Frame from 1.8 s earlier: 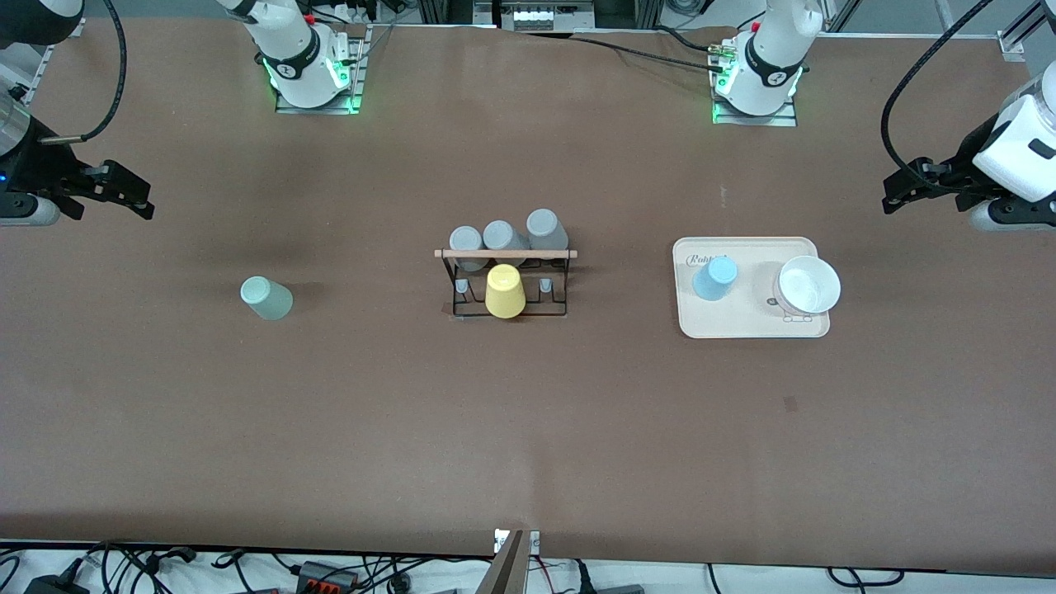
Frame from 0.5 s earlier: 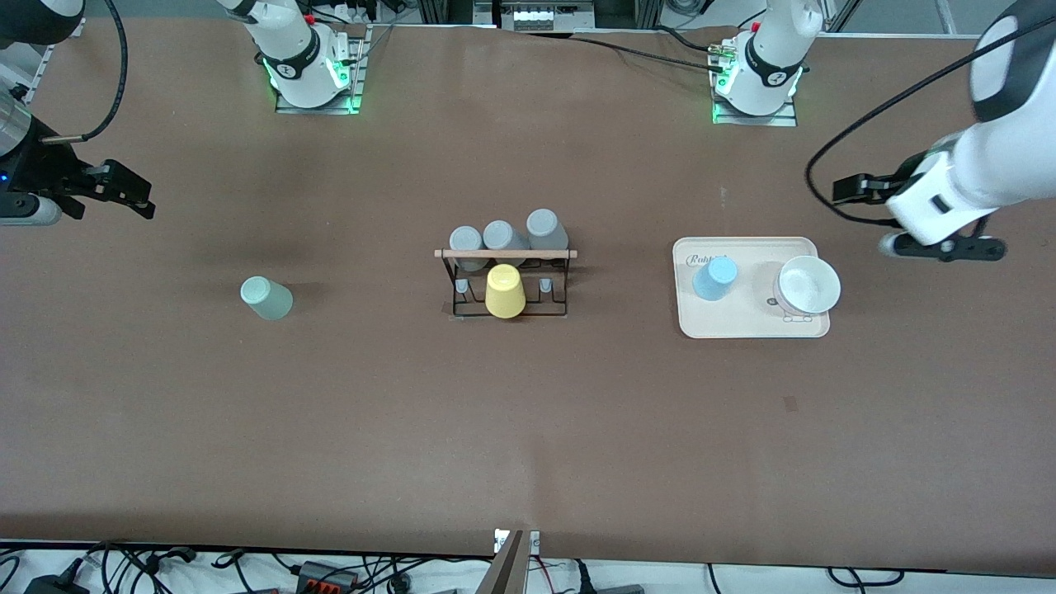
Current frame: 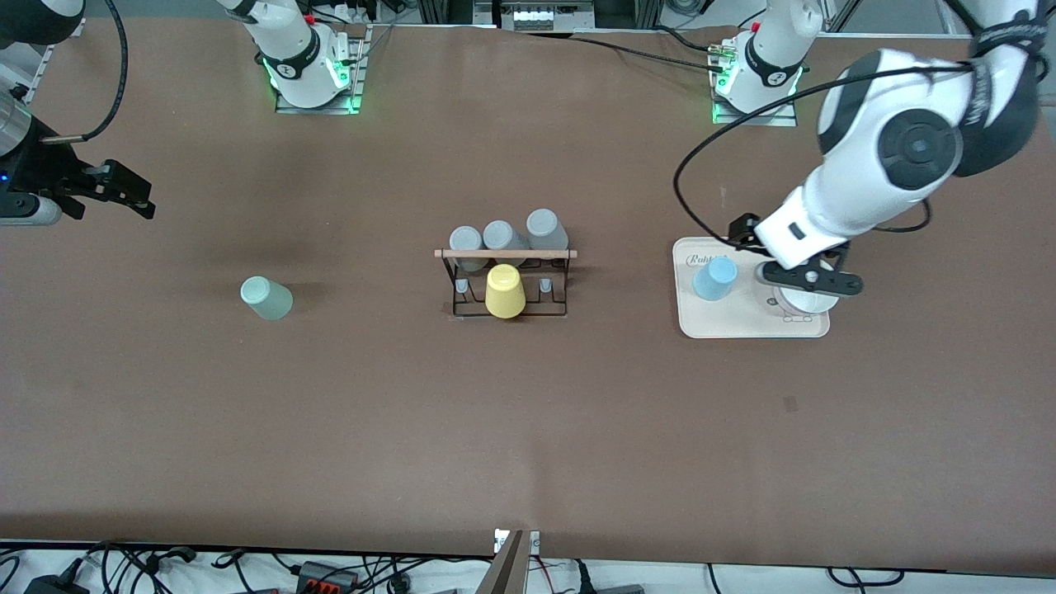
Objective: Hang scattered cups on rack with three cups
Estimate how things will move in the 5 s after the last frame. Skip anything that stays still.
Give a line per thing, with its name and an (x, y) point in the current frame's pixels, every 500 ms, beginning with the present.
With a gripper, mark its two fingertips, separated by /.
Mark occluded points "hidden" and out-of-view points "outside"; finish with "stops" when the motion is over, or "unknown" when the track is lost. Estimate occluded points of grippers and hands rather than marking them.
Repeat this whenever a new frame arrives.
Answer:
light blue cup: (714, 277) (714, 277) (713, 278) (712, 280) (712, 283) (724, 291) (648, 296) (595, 293) (559, 287) (550, 284) (544, 286)
robot's left gripper: (739, 246)/(795, 255) (707, 269)/(754, 277) (701, 269)/(745, 277) (695, 270)/(738, 277) (701, 273)/(730, 278) (720, 279)/(753, 284) (649, 283)/(687, 287) (542, 274)/(578, 272) (535, 272)/(571, 271) (531, 270)/(566, 269) (527, 274)/(561, 273)
robot's right gripper: (84, 214)/(149, 214) (84, 213)/(148, 214) (90, 217)/(154, 217) (90, 218)/(154, 218) (91, 219)/(155, 218) (93, 220)/(156, 219) (115, 234)/(175, 233) (119, 236)/(178, 235) (123, 241)/(182, 240) (138, 253)/(195, 251) (145, 256)/(201, 254)

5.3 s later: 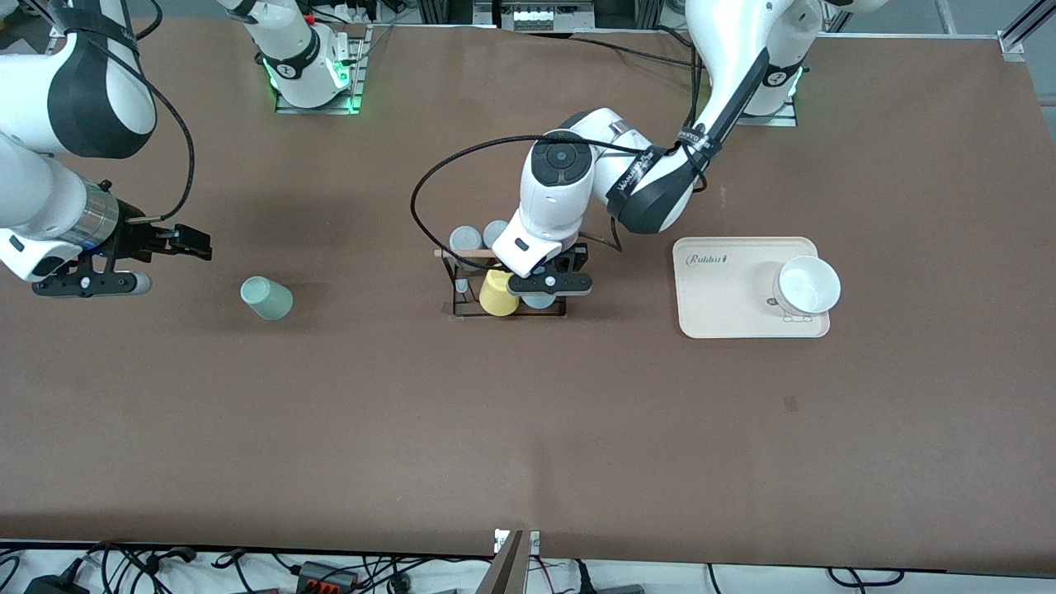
robot's left gripper: (521, 275)/(554, 274) (523, 277)/(556, 277) (527, 281)/(560, 280) (520, 282)/(568, 282) (551, 278)/(604, 280) (689, 255)/(754, 261) (811, 217)/(881, 220) (882, 219)/(953, 227) (883, 211)/(954, 219) stops
robot's right gripper: (151, 256)/(206, 254) (154, 255)/(209, 253) (156, 254)/(211, 252) (176, 257)/(227, 255) (193, 267)/(242, 265) (209, 290)/(254, 289) (225, 292)/(269, 292) (234, 290)/(277, 290) stops

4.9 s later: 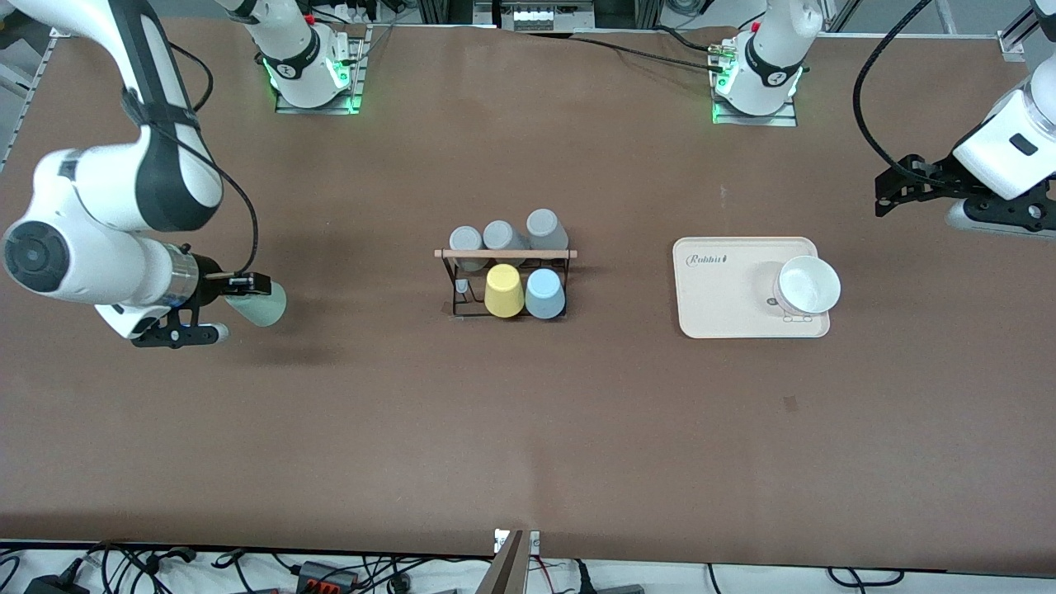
mint green cup: (256, 299) (331, 289) (409, 285) (451, 283) (460, 283) (461, 285) (462, 287) stops
robot's right gripper: (233, 290)/(267, 288) (308, 274)/(344, 278) (396, 262)/(430, 271) (438, 261)/(469, 274) (439, 264)/(470, 277) (441, 266)/(471, 279) (443, 269)/(473, 282) (445, 272)/(474, 286) (439, 272)/(481, 293) (432, 277)/(475, 299) (335, 304)/(380, 325)

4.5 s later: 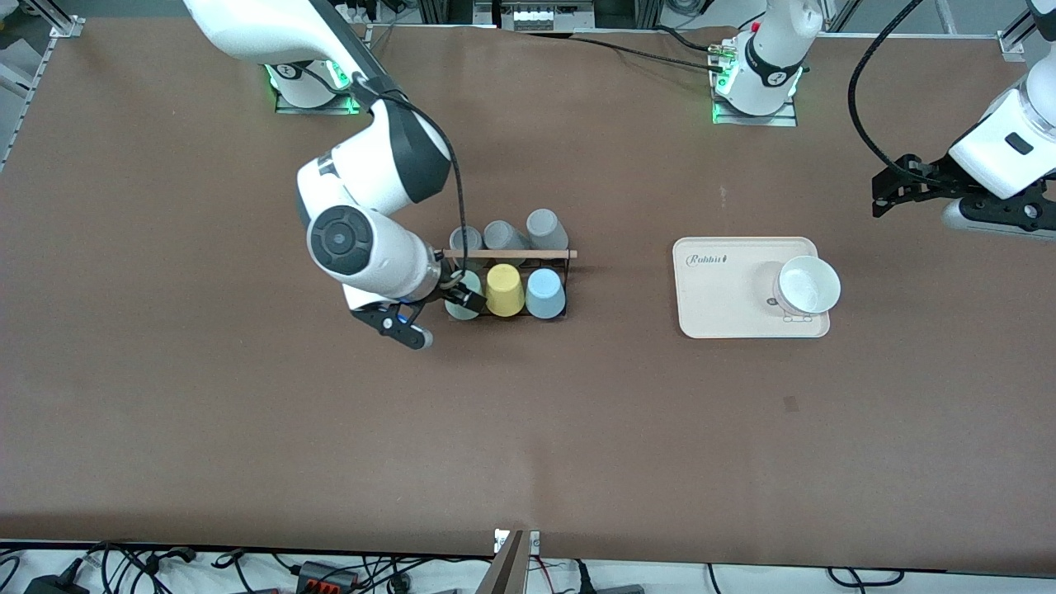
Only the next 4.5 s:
robot's right gripper: (429, 278)/(472, 301) (323, 305)/(369, 326) (204, 301)/(261, 312) (73, 293)/(139, 294) (59, 268)/(127, 267) (89, 233)/(152, 232) (92, 232)/(156, 230) (89, 234)/(153, 232) (83, 232)/(147, 231) (77, 224)/(141, 224)

